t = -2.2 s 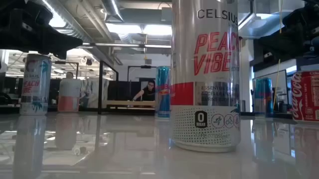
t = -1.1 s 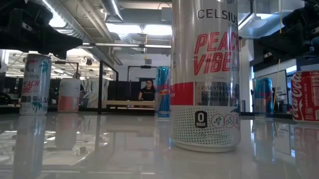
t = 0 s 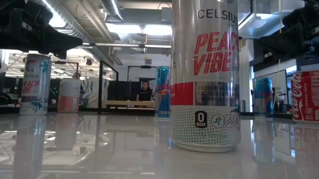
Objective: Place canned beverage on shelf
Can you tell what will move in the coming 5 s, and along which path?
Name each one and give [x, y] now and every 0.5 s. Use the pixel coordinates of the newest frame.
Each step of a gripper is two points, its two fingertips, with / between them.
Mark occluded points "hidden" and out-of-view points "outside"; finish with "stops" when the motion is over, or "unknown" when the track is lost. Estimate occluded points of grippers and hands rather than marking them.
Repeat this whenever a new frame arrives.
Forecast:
blue Red Bull can: [263, 97] [263, 97] [263, 97] [263, 97] [263, 97] [263, 97] [263, 97] [263, 97] [259, 88] [248, 65] [238, 42]
robot's left gripper: [82, 41]/[82, 41] [82, 18]/[81, 18] outside outside outside outside stops
robot's right gripper: [260, 39]/[259, 39] [248, 41]/[248, 41] [243, 33]/[243, 33] [247, 18]/[247, 18] [248, 29]/[248, 29] [254, 65]/[262, 66] [257, 71]/[267, 70] [258, 84]/[268, 83] [261, 85]/[267, 85] [251, 62]/[258, 62] [241, 29]/[248, 32]

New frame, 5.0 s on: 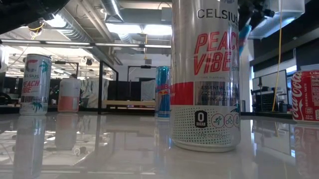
robot's right gripper: [241, 29]/[248, 32] [212, 28]/[218, 31] [196, 50]/[202, 51] [197, 65]/[203, 66] [194, 73]/[200, 74] [193, 76]/[198, 76] [193, 77]/[199, 78] [193, 77]/[201, 78] [193, 63]/[201, 65] [181, 48]/[187, 51] [168, 31]/[169, 38]

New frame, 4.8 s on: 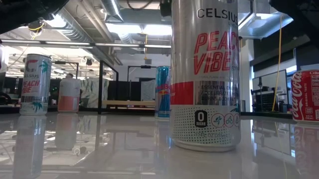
blue Red Bull can: [165, 92] [165, 92] [165, 92] [165, 92] [165, 92] [165, 92] [169, 84] hidden hidden hidden hidden
robot's right gripper: [174, 39]/[176, 44] [163, 34]/[163, 41] [163, 53]/[163, 58] [162, 64]/[162, 67] [164, 74]/[163, 76] [162, 76]/[162, 77] [165, 69]/[165, 70] [175, 41]/[174, 44] [191, 45]/[191, 47] [194, 56]/[193, 58] [195, 66]/[193, 66]

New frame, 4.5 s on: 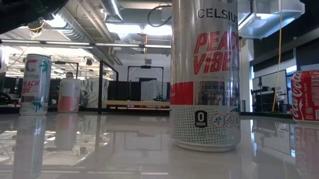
robot's right gripper: [194, 56]/[193, 58] [195, 66]/[193, 66] [195, 67]/[194, 67] [197, 69]/[196, 70] [195, 71]/[195, 71] [196, 73]/[195, 73] [197, 73]/[196, 73] [199, 67]/[198, 67] [195, 42]/[194, 46] [220, 22]/[218, 29] [265, 38]/[266, 42]

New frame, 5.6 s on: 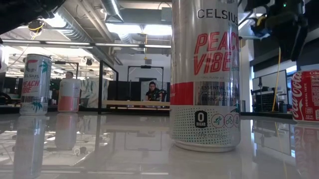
red Coca-Cola can: [308, 97] [308, 97] [308, 97] [309, 97] [291, 92] [257, 81] hidden hidden hidden hidden hidden
robot's right gripper: [291, 58]/[298, 60] [315, 71]/outside [303, 72]/[310, 75] [310, 85]/[313, 86] [296, 83]/[296, 85] [250, 64]/[249, 70] [213, 59]/[209, 64] [196, 77]/[187, 77] [196, 78]/[183, 78] [191, 46]/[182, 54] [181, 50]/[184, 57]

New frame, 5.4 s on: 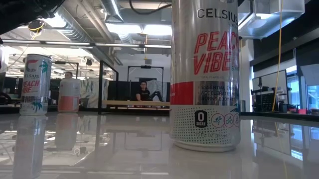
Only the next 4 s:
robot's right gripper: [175, 63]/[184, 70] [178, 66]/[188, 74] [178, 74]/[187, 81] [181, 75]/[182, 79] [173, 63]/[166, 70] [182, 67]/[168, 74] [182, 52]/[168, 63] [178, 42]/[180, 59] [172, 51]/[177, 65]

